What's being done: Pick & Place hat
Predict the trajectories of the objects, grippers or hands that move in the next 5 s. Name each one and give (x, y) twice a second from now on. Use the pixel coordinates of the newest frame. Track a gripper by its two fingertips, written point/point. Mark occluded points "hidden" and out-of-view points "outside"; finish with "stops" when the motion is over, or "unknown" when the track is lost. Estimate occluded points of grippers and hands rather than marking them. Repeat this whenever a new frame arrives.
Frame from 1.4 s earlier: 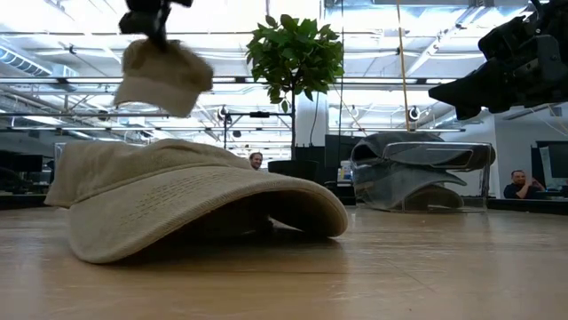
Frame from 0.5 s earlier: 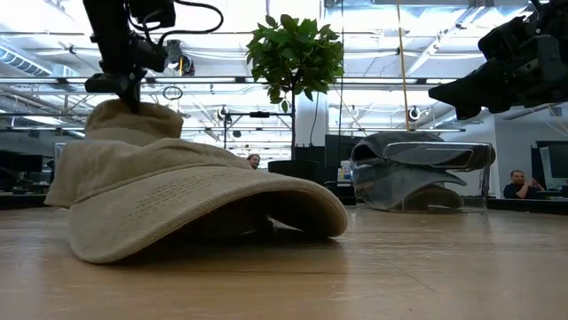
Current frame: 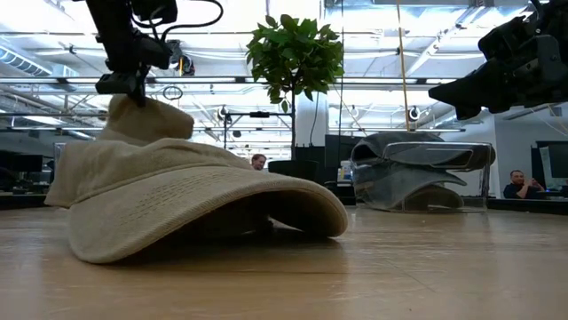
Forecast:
beige baseball cap: (142, 129) (141, 137) (139, 146) (138, 154) (138, 158) (138, 159) (138, 159) (138, 159) (138, 158) hidden hidden
robot's left gripper: (146, 106)/(146, 106) (140, 126)/(140, 126) (140, 135)/(140, 136) (144, 127)/(143, 132) (140, 125)/(144, 134) (124, 135)/(125, 136) (132, 131)/(132, 131) (138, 114)/(141, 119) (137, 117)/(143, 118) (119, 141)/(120, 142) (127, 166)/(127, 166)

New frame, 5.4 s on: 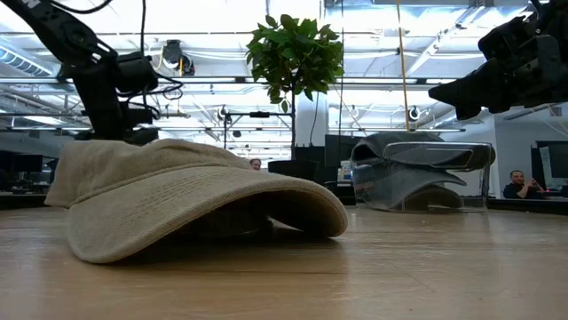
beige baseball cap: (186, 197) (186, 197) (186, 197) (186, 197) (186, 197) (180, 199) (169, 202) (169, 202) (160, 208) (167, 202) (167, 112)
robot's left gripper: (131, 180)/(131, 180) (136, 163)/(138, 163) (152, 133)/(155, 133) (197, 64)/(192, 40) (220, 125)/(218, 110) (202, 168)/(206, 152) (182, 142)/(183, 113) (194, 147)/(195, 125) (183, 181)/(182, 163) (180, 173)/(179, 171) (174, 46)/(174, 47)

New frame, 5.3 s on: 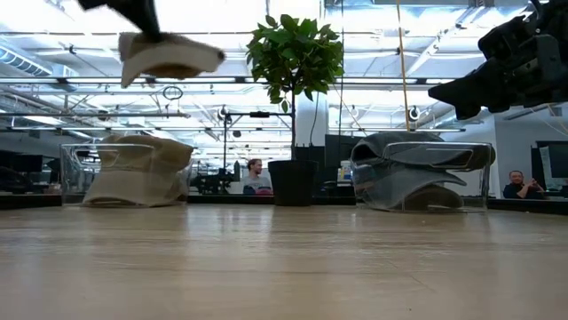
beige baseball cap: (167, 59) (152, 95) (137, 132) (125, 161) stops
robot's left gripper: (158, 45)/(158, 45) (121, 93)/(121, 93) (126, 135)/(126, 135) (111, 158)/(111, 158) (117, 152)/(112, 157) (158, 103)/(156, 108) outside (235, 29)/(231, 19) (278, 102)/(279, 95) (193, 25)/(191, 18) (142, 54)/(141, 49)

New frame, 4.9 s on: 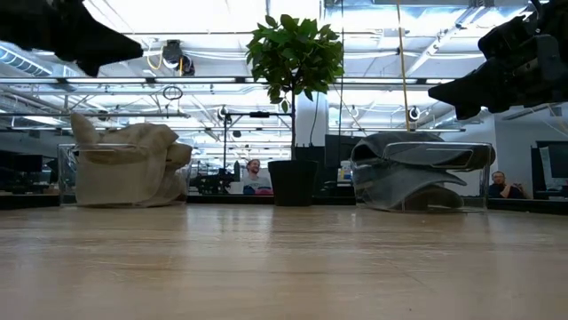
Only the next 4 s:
robot's left gripper: (144, 51)/(142, 45) (138, 61)/(135, 57) (127, 61)/(120, 55) (138, 80)/(132, 75) (141, 84)/(135, 80) (143, 88)/(138, 83) (144, 82)/(139, 77) stops

